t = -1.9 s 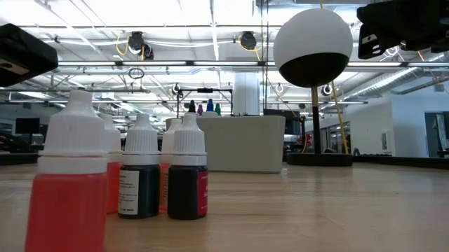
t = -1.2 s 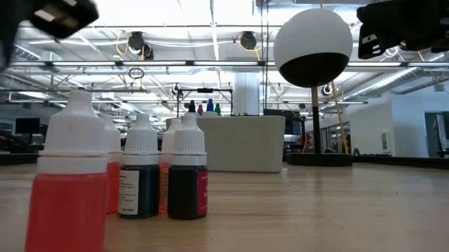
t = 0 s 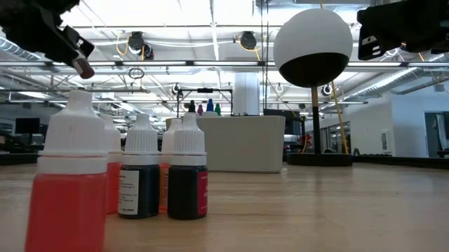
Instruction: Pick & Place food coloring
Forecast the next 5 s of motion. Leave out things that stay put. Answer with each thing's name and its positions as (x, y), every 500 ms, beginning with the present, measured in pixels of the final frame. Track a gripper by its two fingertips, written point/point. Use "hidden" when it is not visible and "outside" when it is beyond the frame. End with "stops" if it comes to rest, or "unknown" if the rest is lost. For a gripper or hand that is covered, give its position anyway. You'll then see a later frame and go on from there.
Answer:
dark red food coloring bottle: (79, 62) (113, 50) (193, 77) (273, 104) (268, 115) hidden hidden hidden hidden hidden hidden
robot's left gripper: (85, 62)/(77, 58) (119, 51)/(114, 45) (240, 30)/(237, 25) (275, 99)/(276, 98) (271, 110)/(272, 109) (267, 131)/(267, 131) (270, 129)/(271, 129) (267, 145)/(267, 146) (267, 144)/(269, 145) (262, 73)/(263, 71) outside
robot's right gripper: (363, 2)/(363, 2) (363, 2)/(363, 2) (363, 1)/(363, 1) (363, 8)/(363, 8) stops

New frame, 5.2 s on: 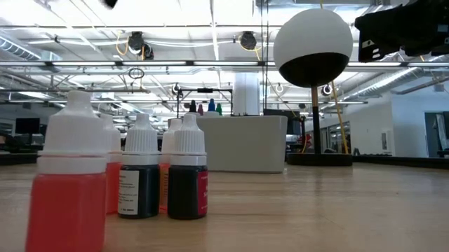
robot's left gripper: outside (106, 36)/(105, 36) (112, 62)/(111, 62) (105, 64)/(105, 64) (101, 64)/(101, 64) (99, 58)/(98, 58) (99, 59)/(98, 58) (99, 59)/(98, 58) (99, 59)/(98, 58) (98, 61)/(97, 60) (97, 62)/(96, 62)
robot's right gripper: (361, 10)/(361, 10) (361, 8)/(361, 8) (360, 7)/(360, 7) (360, 6)/(360, 6) (360, 8)/(360, 8) outside outside outside/(176, 22) outside/(180, 18) outside (160, 22)/(196, 48)

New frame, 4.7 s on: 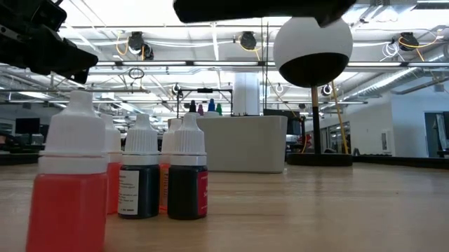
dark food coloring bottle with red label: (188, 170) (188, 170) (188, 170) (189, 167) (197, 152) (204, 136) (233, 67) (247, 42) (247, 71) (278, 50) (307, 26)
robot's left gripper: (97, 60)/(96, 60) (97, 62)/(96, 62) (96, 64)/(95, 64) (96, 65)/(95, 65) (96, 66)/(95, 65) (96, 66)/(95, 65) (96, 66)/(95, 66) (96, 66)/(95, 66) (96, 67)/(95, 66) (95, 69)/(94, 68) (94, 72)/(94, 71)
robot's right gripper: outside (169, 60)/(203, 77) (158, 125)/(194, 130) (153, 134)/(190, 139) (174, 170)/(194, 169) (180, 166)/(193, 165) (229, 51)/(235, 56) (240, 30)/(244, 31) (247, 82)/(251, 82) (266, 53)/(267, 56) (323, 20)/(322, 24)

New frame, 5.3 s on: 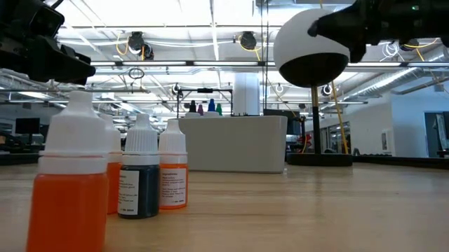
dark food coloring bottle with red label: (316, 25) (253, 41) (236, 103) hidden hidden hidden hidden hidden hidden (254, 119) (260, 123)
robot's right gripper: (320, 16)/(319, 20) (252, 37)/(254, 39) (234, 100)/(237, 101) (241, 119)/(244, 120) (248, 132)/(251, 132) (254, 135)/(256, 136) (254, 133)/(257, 134) (247, 126)/(250, 126) (252, 131)/(255, 131) (257, 112)/(260, 112) (260, 116)/(263, 117)

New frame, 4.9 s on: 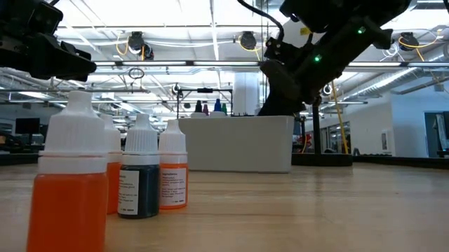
robot's left gripper: (95, 67)/(95, 67) (95, 68)/(94, 67) (95, 68)/(94, 68) (95, 68)/(94, 68) (95, 68)/(94, 68) (95, 68)/(94, 68) (94, 77)/(94, 77) (62, 59)/(61, 58) outside outside outside
robot's right gripper: (260, 117)/(263, 117) (268, 121)/(271, 121) (267, 122)/(272, 123) (265, 111)/(270, 112) (277, 32)/(277, 33) (346, 23)/(346, 23) (368, 19)/(368, 19) (369, 22)/(369, 22) (364, 15)/(364, 15) (354, 49)/(354, 49) (354, 47)/(354, 47)

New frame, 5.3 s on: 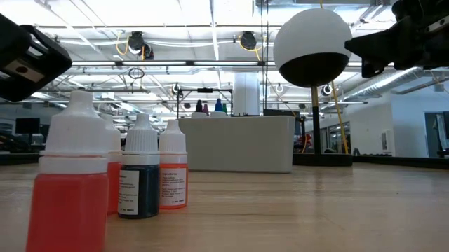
orange food coloring bottle: hidden hidden hidden hidden hidden (67, 57) (109, 42) (222, 33) (269, 90) (275, 107) (277, 111)
robot's left gripper: outside outside outside outside outside (74, 20)/(64, 14) (106, 53)/(102, 46) (231, 24)/(231, 19) (281, 92)/(283, 89) (273, 129)/(276, 129) (278, 126)/(279, 126)

